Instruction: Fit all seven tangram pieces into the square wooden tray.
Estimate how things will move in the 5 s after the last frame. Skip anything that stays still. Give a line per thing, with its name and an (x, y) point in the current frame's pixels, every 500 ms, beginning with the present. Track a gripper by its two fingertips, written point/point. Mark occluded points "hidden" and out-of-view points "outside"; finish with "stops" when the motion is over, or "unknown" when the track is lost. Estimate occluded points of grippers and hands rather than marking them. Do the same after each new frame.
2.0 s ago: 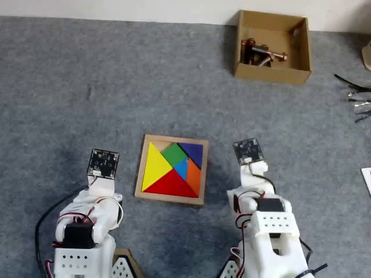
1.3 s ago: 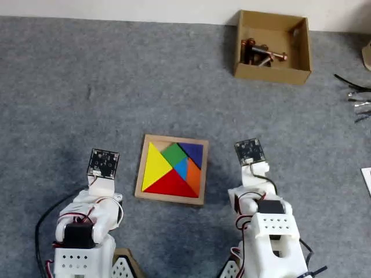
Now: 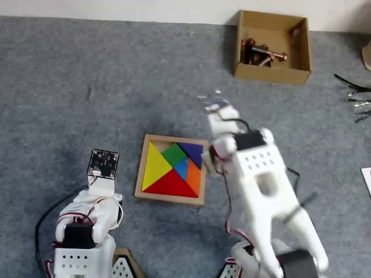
right gripper: (220, 151)/(225, 149) (176, 143)/(181, 140) (163, 142)/(166, 138) (160, 142)/(163, 138) (159, 143)/(161, 138) (158, 144)/(160, 139) (158, 146)/(160, 141) (158, 148)/(160, 143) (156, 140)/(159, 136) (161, 148)/(164, 144) (165, 145)/(168, 141)

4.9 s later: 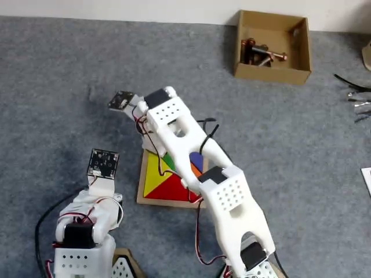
right gripper: (162, 149)/(165, 145) (177, 130)/(181, 127) (181, 149)/(186, 147) (189, 162)/(194, 159) (196, 174)/(201, 171) (206, 185)/(210, 181) (223, 187)/(228, 184) (241, 188)/(247, 186) (259, 185)/(264, 185) (258, 189)/(264, 189) (261, 186)/(267, 185)

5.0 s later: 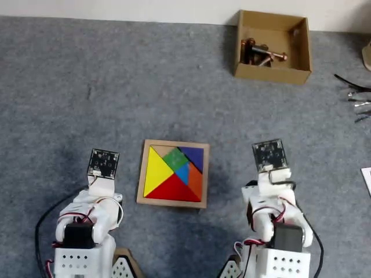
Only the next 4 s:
right gripper: (261, 186)/(267, 185) (254, 192)/(260, 191) (248, 198)/(253, 196) (249, 198)/(255, 197) stops

